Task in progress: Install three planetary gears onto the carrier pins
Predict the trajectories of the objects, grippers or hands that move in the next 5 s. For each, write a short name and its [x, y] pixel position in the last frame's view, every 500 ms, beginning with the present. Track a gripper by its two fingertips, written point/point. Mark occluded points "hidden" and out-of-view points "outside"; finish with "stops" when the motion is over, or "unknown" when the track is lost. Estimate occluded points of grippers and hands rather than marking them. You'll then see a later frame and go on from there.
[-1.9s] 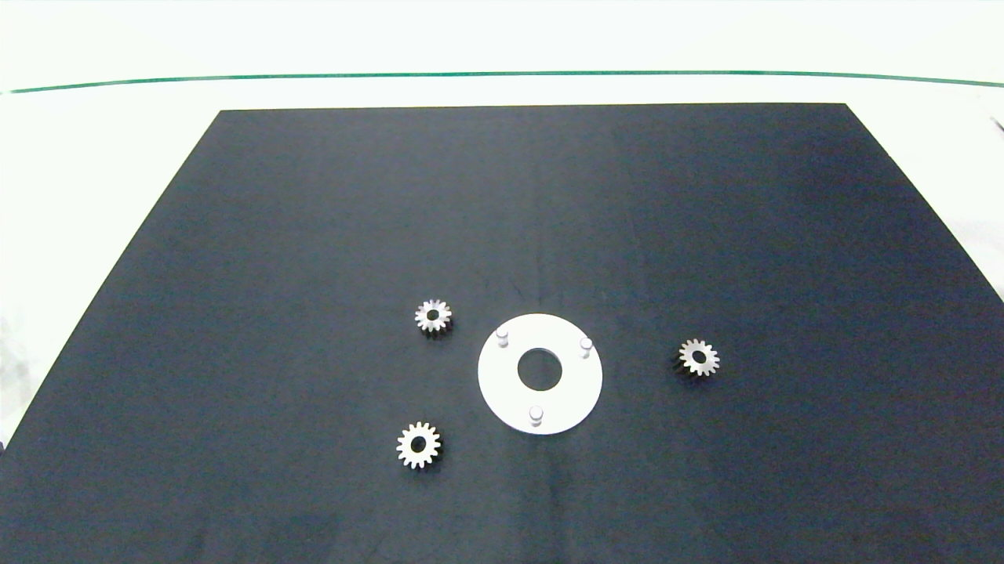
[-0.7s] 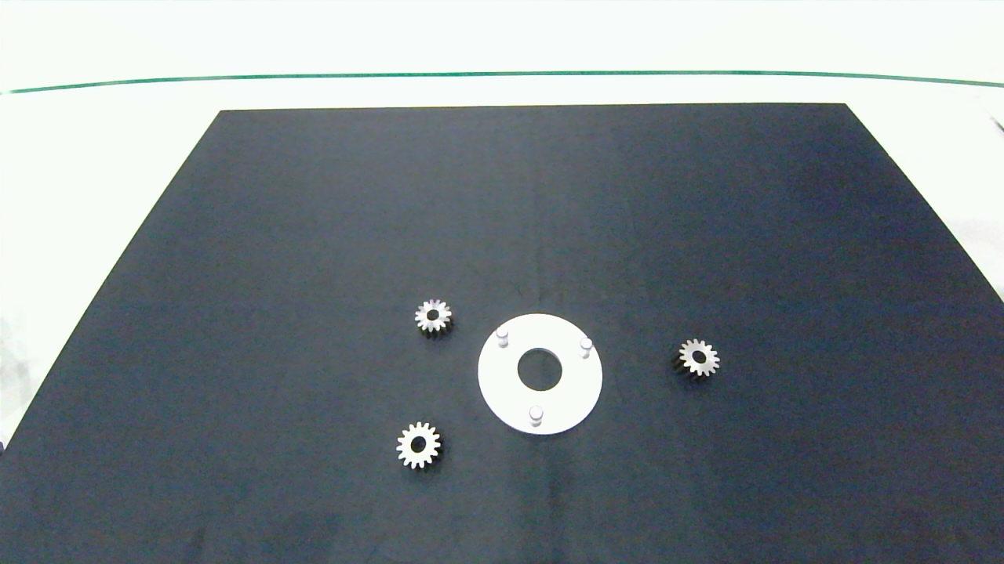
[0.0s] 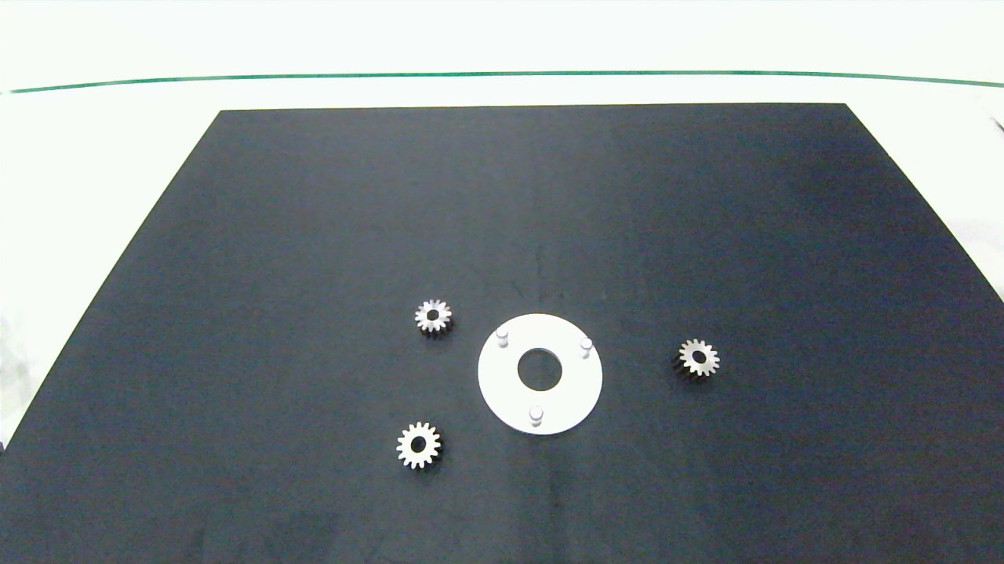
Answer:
robot's left gripper: outside outside outside outside/[18, 503] outside/[93, 390] [6, 362]/[137, 387] [23, 375]/[149, 405] [18, 372]/[145, 402] [15, 370]/[143, 401] [11, 370]/[140, 401] [6, 371]/[136, 402]
robot's right gripper: outside outside outside outside [911, 427]/[1002, 377] [830, 386]/[903, 333] [770, 380]/[828, 329] [719, 371]/[769, 319] [701, 371]/[749, 320] [690, 374]/[738, 320] [675, 375]/[722, 321]

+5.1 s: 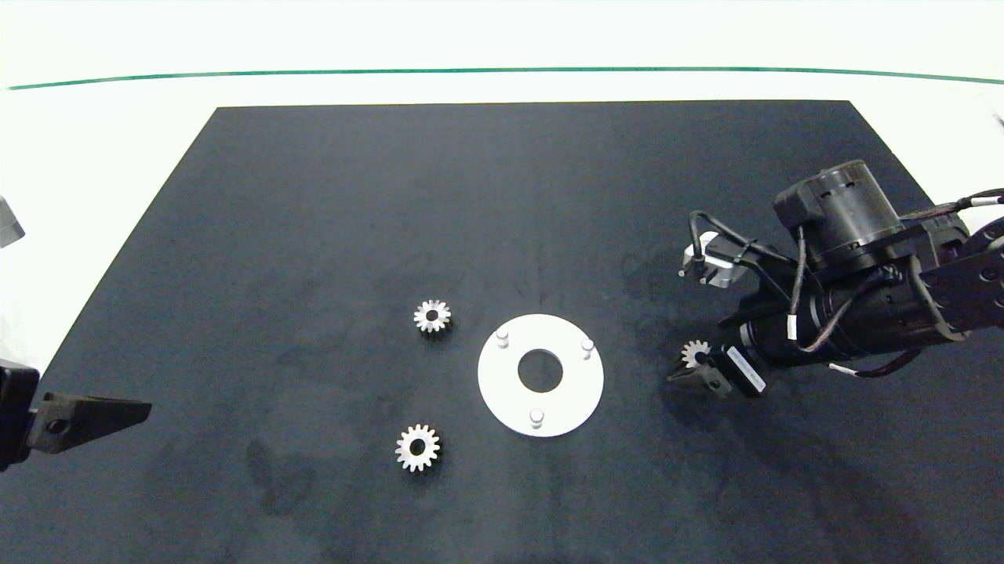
small silver gear: [700, 359] [700, 359] [700, 359] [700, 359] [700, 359] [700, 359] [700, 361] [702, 366] [714, 340] [678, 303] [635, 312]
robot's left gripper: [5, 371]/[135, 402] [1, 369]/[132, 401] outside/[129, 401] outside/[126, 401] outside/[119, 399] outside/[109, 398] outside/[104, 398] outside/[104, 399] outside/[104, 399] outside/[98, 398] outside
robot's right gripper: [673, 374]/[720, 320] [676, 373]/[718, 325] [681, 371]/[715, 331] [684, 371]/[711, 339] [687, 367]/[706, 344] [690, 366]/[703, 351] [695, 370]/[700, 363] [698, 367]/[698, 367] [707, 340]/[707, 340] [676, 301]/[676, 301] [634, 311]/[634, 311]

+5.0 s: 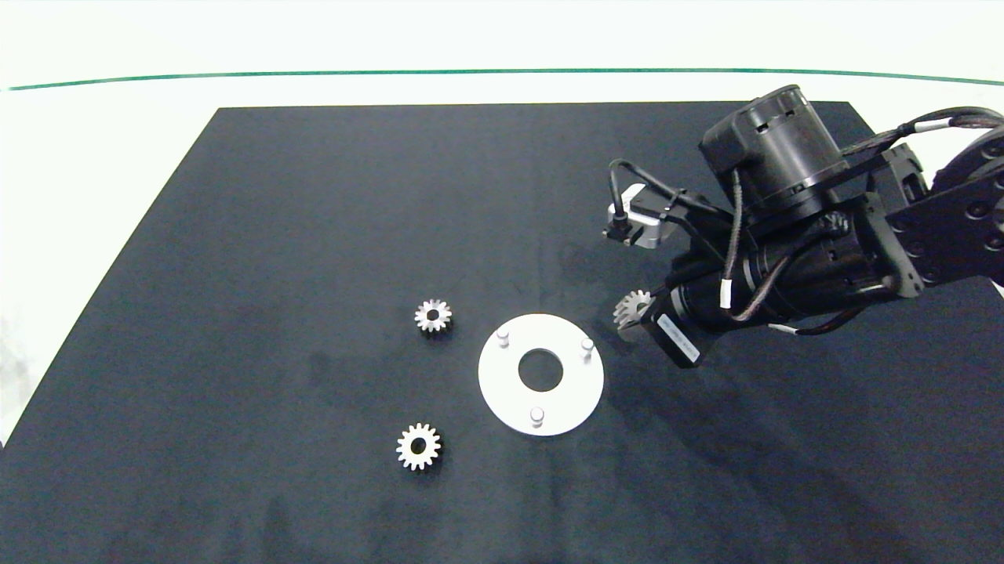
small silver gear: [635, 312] [619, 324] [615, 326] [618, 329] [617, 324] [600, 325] [594, 331] [593, 335] stops
robot's left gripper: outside outside/[95, 401] outside/[107, 401] outside/[103, 400] stops
robot's right gripper: [634, 311]/[634, 311] [618, 323]/[618, 323] [615, 326]/[615, 326] [618, 329]/[618, 329] [617, 324]/[617, 324] [599, 324]/[599, 324] [594, 330]/[594, 330] stops

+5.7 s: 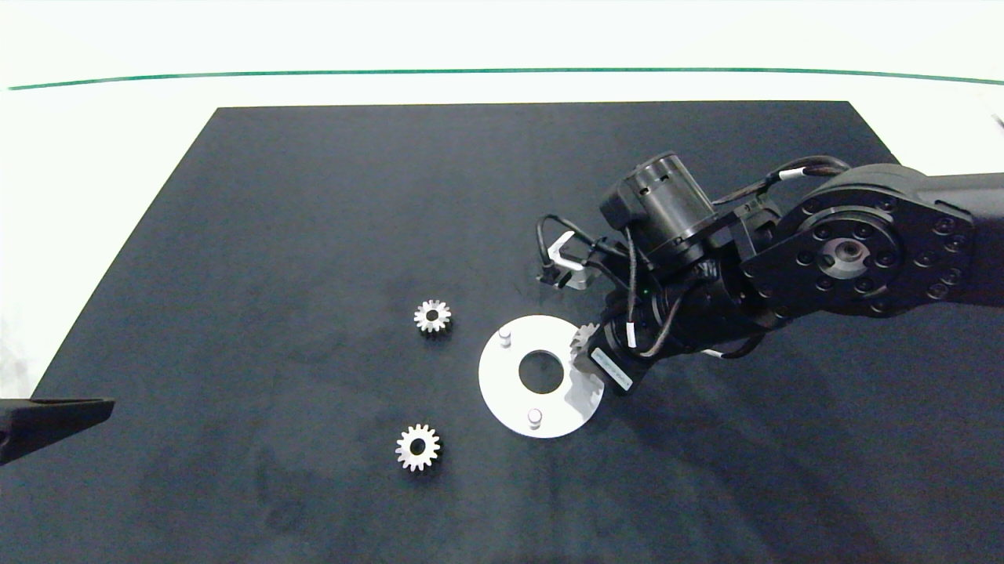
robot's left gripper: outside/[96, 399] outside/[95, 399] outside/[97, 396] outside/[115, 393] [8, 358]/[131, 405] [121, 379]/[214, 452] [243, 394]/[319, 477] [289, 411]/[361, 498] [321, 406]/[394, 482] [331, 408]/[402, 481] [332, 407]/[403, 479]
robot's right gripper: [588, 344]/[588, 344] [563, 378]/[612, 314] [574, 370]/[625, 305] [658, 379]/[724, 309] [827, 433]/[899, 343] [850, 411]/[924, 320] [862, 412]/[935, 315] [877, 410]/[950, 309] [876, 416]/[948, 314] [873, 423]/[944, 318] [871, 426]/[942, 321]

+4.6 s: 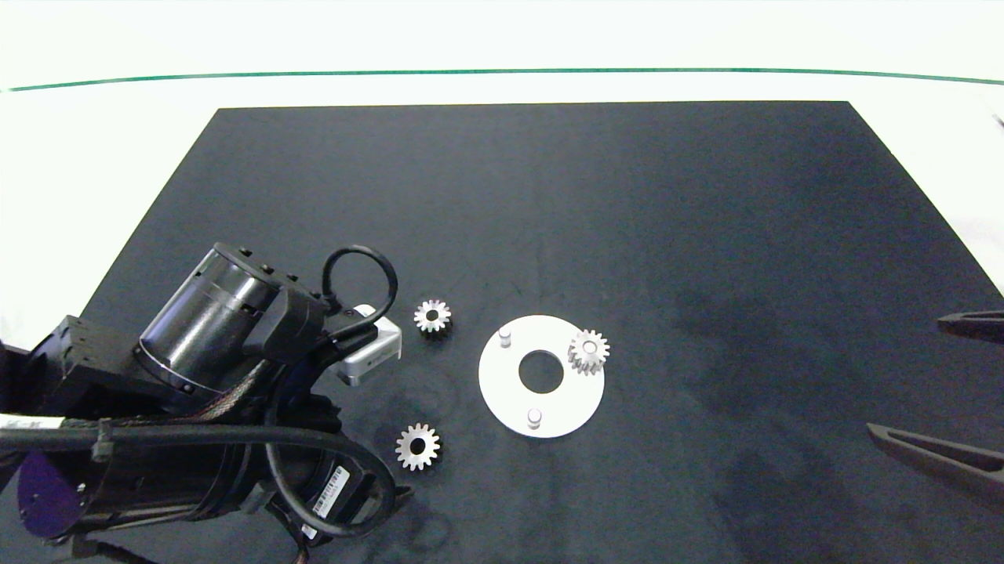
robot's left gripper: [331, 408]/[403, 482] [336, 402]/[408, 472] [362, 408]/[433, 480] [382, 414]/[451, 485] [395, 397]/[465, 462] [388, 406]/[457, 468] [383, 412]/[454, 473] [389, 407]/[460, 468] [395, 409]/[458, 462] [402, 415]/[454, 460] [404, 428]/[444, 462]
robot's right gripper: [873, 423]/[944, 318] [871, 426]/[942, 321] [868, 431]/[938, 325] [866, 433]/[936, 327] [862, 441]/[930, 332] stops

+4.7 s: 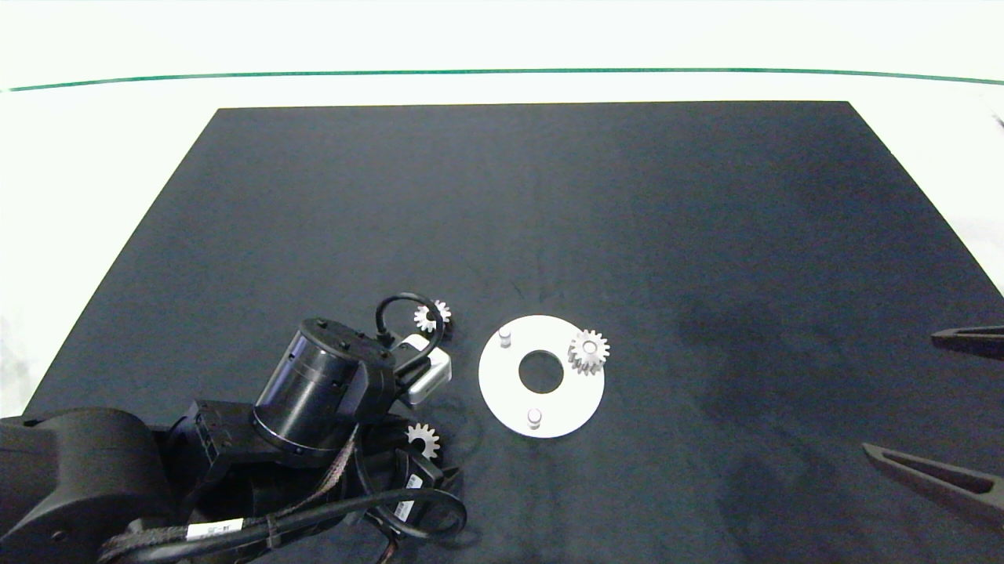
robot's left gripper: [403, 422]/[450, 462] [406, 430]/[441, 461] [412, 435]/[437, 457] [418, 438]/[432, 450] [422, 439]/[427, 444] [435, 422]/[435, 422] [452, 417]/[452, 417] [436, 391]/[465, 417] [404, 363]/[482, 429] [399, 370]/[476, 437] [395, 378]/[475, 437]

